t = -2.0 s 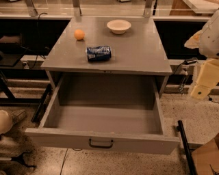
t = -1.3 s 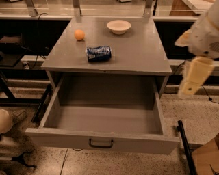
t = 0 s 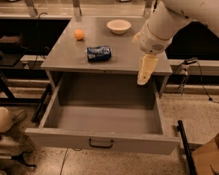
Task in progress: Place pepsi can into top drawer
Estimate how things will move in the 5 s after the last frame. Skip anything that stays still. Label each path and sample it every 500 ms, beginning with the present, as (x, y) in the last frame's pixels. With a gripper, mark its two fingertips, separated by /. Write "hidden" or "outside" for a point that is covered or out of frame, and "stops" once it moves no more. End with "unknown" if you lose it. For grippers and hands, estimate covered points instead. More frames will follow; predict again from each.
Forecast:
blue pepsi can: (99, 54) (99, 54) (99, 54) (99, 54) (99, 54) (99, 54) (99, 54) (98, 54) (96, 53) (101, 52) (108, 50)
robot gripper with yellow fingers: (141, 83)/(133, 41) (137, 79)/(129, 37) (129, 70)/(120, 31) (122, 67)/(114, 30) (115, 65)/(107, 31) (111, 65)/(104, 32) (106, 65)/(100, 33) (102, 63)/(98, 38) (98, 60)/(96, 46) (102, 59)/(100, 44) (110, 58)/(106, 42)

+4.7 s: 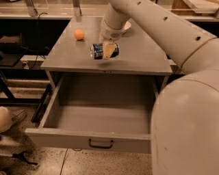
blue pepsi can: (105, 51) (110, 50) (112, 55) (111, 66) (106, 84) (96, 93) (86, 103) (86, 104) (86, 106) (87, 108) (90, 107)
robot gripper with yellow fingers: (106, 58)/(103, 43) (112, 58)/(108, 42) (114, 63)/(110, 47) (112, 74)/(109, 58) (105, 93)/(104, 76) (95, 101)/(94, 86) (85, 110)/(85, 95) (84, 111)/(85, 97) (84, 114)/(86, 100) (85, 115)/(88, 101) (88, 115)/(91, 100)

